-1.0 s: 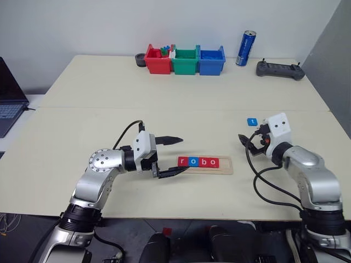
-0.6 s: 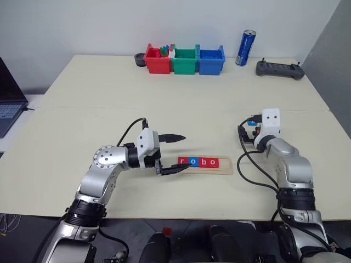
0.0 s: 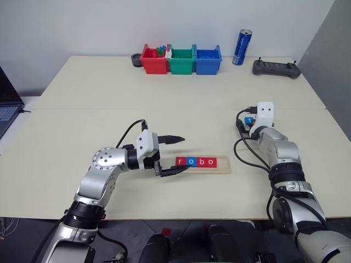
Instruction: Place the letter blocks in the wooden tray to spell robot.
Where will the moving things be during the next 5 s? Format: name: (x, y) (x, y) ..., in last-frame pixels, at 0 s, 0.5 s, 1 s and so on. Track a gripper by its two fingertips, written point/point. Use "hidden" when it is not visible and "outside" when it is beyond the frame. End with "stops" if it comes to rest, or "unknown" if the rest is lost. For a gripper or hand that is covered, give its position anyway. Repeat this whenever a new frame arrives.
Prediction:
blue letter t block: (250, 121) (249, 120) (250, 125) (254, 149) (253, 162) (254, 163) (256, 164) (257, 165) (255, 164) (248, 162) (235, 162)
right gripper: (237, 121)/(262, 119) (240, 121)/(258, 120) (245, 126)/(255, 125) (249, 150)/(260, 148) (247, 164)/(258, 161) (248, 167)/(255, 156) (248, 169)/(253, 150) (251, 173)/(253, 152) (252, 172)/(253, 156) (245, 167)/(246, 157) (232, 167)/(233, 156)

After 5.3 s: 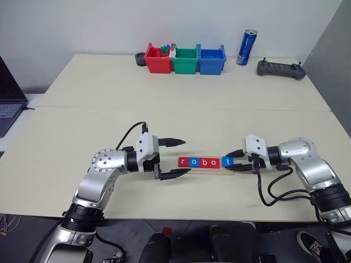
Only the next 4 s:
left gripper: (186, 142)/(191, 169) (185, 142)/(191, 169) (185, 141)/(191, 168) (185, 141)/(191, 168) (186, 141)/(191, 168) (186, 140)/(191, 168) (183, 143)/(188, 170) (179, 145)/(184, 171) (177, 147)/(182, 173)
right gripper: (225, 167)/(225, 156) (225, 170)/(225, 154) (224, 173)/(224, 153) (224, 173)/(224, 153) (228, 167)/(228, 157) (230, 163)/(230, 162) (229, 168)/(229, 158) (229, 173)/(229, 154) (228, 176)/(229, 151)

